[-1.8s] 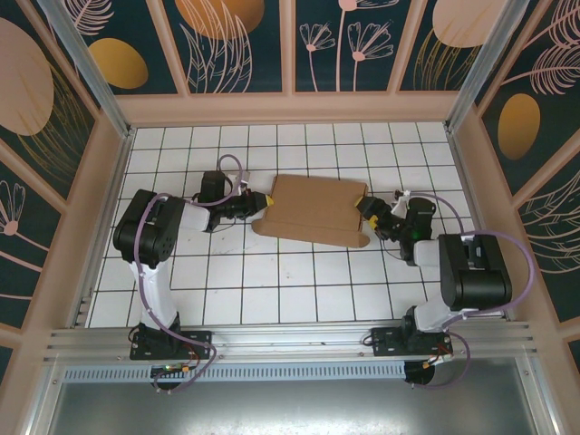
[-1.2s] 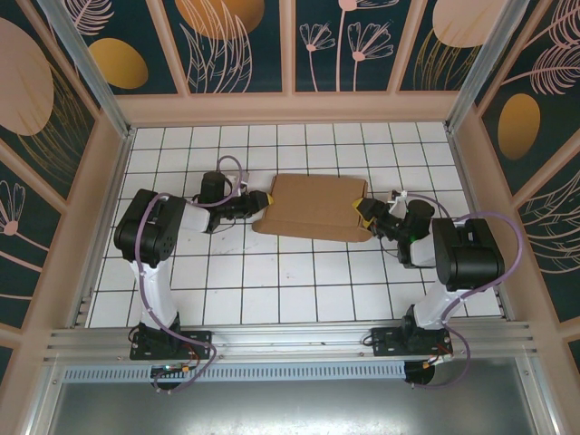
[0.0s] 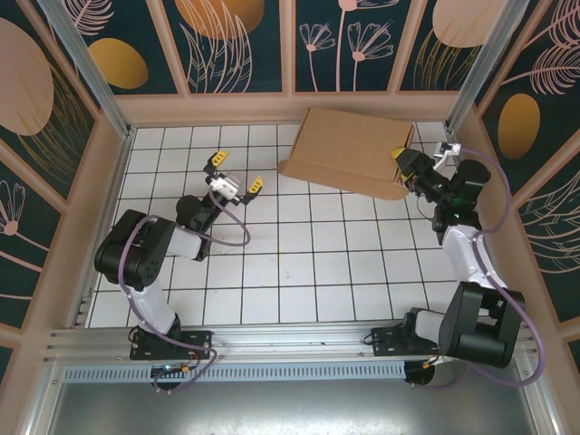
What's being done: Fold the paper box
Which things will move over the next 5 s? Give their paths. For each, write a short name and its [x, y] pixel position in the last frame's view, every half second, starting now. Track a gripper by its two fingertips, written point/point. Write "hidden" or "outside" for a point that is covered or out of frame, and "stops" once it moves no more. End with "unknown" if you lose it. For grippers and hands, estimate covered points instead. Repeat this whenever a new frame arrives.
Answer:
brown cardboard box: [349, 153] [346, 162] [343, 171] [341, 179] [341, 182] [342, 183] [338, 177] [338, 186] [334, 196] [325, 205] [322, 207]
robot's left gripper: [231, 154]/[258, 175] [267, 159]/[284, 182] [275, 161]/[290, 184] [281, 169]/[293, 188] [285, 176]/[292, 188] [286, 178]/[292, 189] [285, 176]/[291, 189] [285, 181]/[291, 197] [285, 193]/[290, 208] [275, 203]/[280, 216] [273, 203]/[276, 217]
robot's right gripper: [393, 153]/[396, 161] [396, 156]/[395, 165] [395, 167]/[393, 177] [390, 175]/[389, 185] [389, 177]/[388, 188] [391, 175]/[390, 189] [410, 170]/[411, 189] [429, 173]/[440, 192] [428, 175]/[453, 187] [386, 182]/[411, 178] [378, 189]/[389, 182]

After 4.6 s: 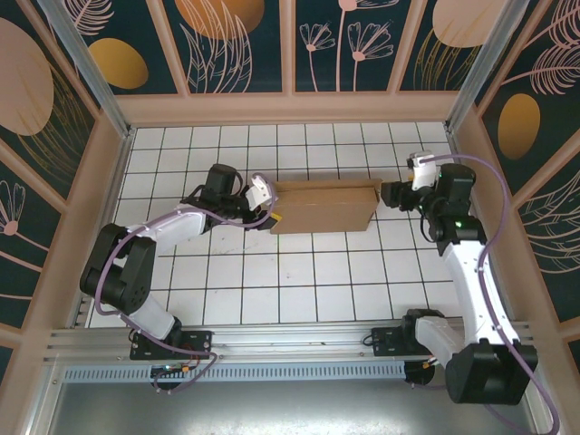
robot's left gripper: [275, 203]/[279, 217] [273, 203]/[276, 217] [274, 204]/[277, 217] [274, 203]/[277, 217] [276, 201]/[280, 214] [277, 200]/[282, 214] [280, 200]/[284, 212] [269, 190]/[284, 214] [258, 177]/[278, 193] [263, 157]/[278, 169] [271, 172]/[280, 179]
robot's right gripper: [385, 183]/[408, 178] [378, 188]/[388, 182] [379, 195]/[385, 190] [381, 193]/[381, 193] [384, 190]/[384, 190] [386, 192]/[386, 192] [387, 192]/[387, 192] [389, 194]/[389, 194] [390, 194]/[390, 194] [388, 188]/[388, 188] [388, 188]/[388, 188]

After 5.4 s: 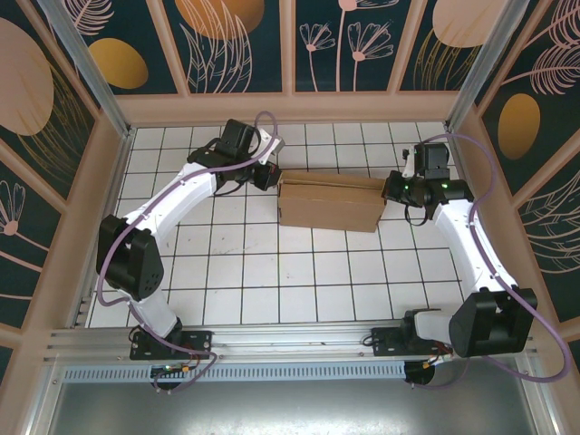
robot's left gripper: [279, 176]/[279, 176] [282, 171]/[282, 171] [285, 166]/[285, 166] [286, 164]/[286, 164] [286, 166]/[286, 166] [286, 167]/[286, 167] [283, 177]/[290, 176] [278, 171]/[299, 168] [278, 179]/[294, 174] stops
robot's right gripper: [388, 188]/[388, 188] [389, 187]/[389, 187] [390, 187]/[390, 187] [390, 187]/[390, 187] [390, 187]/[390, 187] [390, 189]/[390, 189] [387, 198]/[387, 198] [385, 199]/[385, 199] [384, 197]/[384, 197] [371, 198]/[393, 199] [369, 189]/[389, 200]

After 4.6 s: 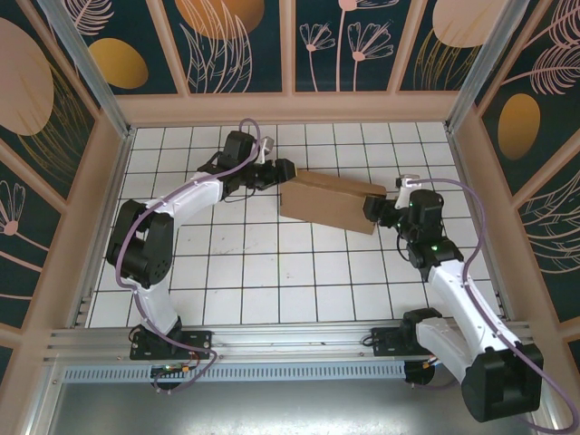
robot's right gripper: [369, 198]/[394, 199] [368, 189]/[386, 202] [377, 195]/[381, 199] [379, 195]/[383, 199] [376, 192]/[382, 199] [378, 190]/[385, 199] [374, 191]/[386, 203] [378, 192]/[385, 199] [377, 165]/[406, 170] [350, 166]/[378, 158] [331, 164]/[350, 152]

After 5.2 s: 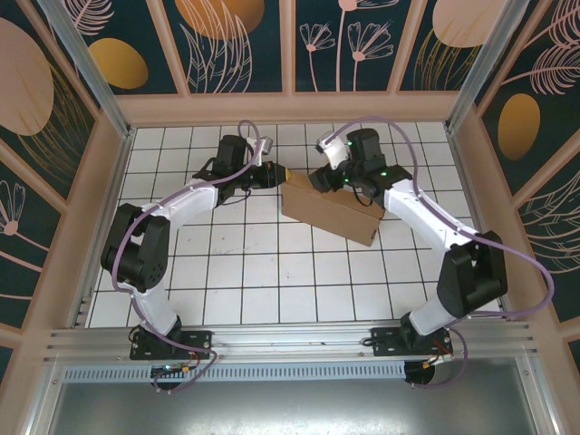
brown cardboard box: [332, 207] [331, 206] [330, 208] [330, 208] [330, 208] [344, 197] [358, 186] [361, 191] [361, 198] stops
robot's left gripper: [285, 176]/[287, 176] [284, 176]/[287, 176] [284, 176]/[287, 176] [284, 176]/[287, 176] [282, 177]/[288, 177] [253, 177]/[273, 173] [232, 172]/[256, 165] [232, 172]/[256, 166] [234, 174]/[258, 168] [226, 180]/[251, 176] [173, 196]/[205, 194]
robot's right gripper: [312, 175]/[328, 162] [309, 182]/[321, 169] [299, 185]/[314, 166] [291, 189]/[301, 175] [292, 188]/[299, 178] [298, 183]/[305, 173] [325, 153]/[335, 143] [319, 170]/[327, 160] [314, 188]/[330, 166] [312, 177]/[338, 162] [383, 182]/[415, 184]

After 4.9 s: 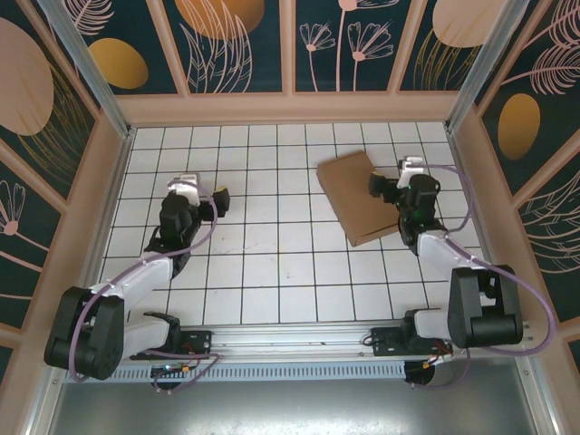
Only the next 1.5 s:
robot's left gripper: [189, 188]/[221, 188] [157, 200]/[189, 196] [152, 200]/[183, 193] [156, 199]/[188, 195]
robot's right gripper: [376, 173]/[408, 174] [388, 201]/[420, 205] [394, 197]/[425, 202] [396, 195]/[426, 202]

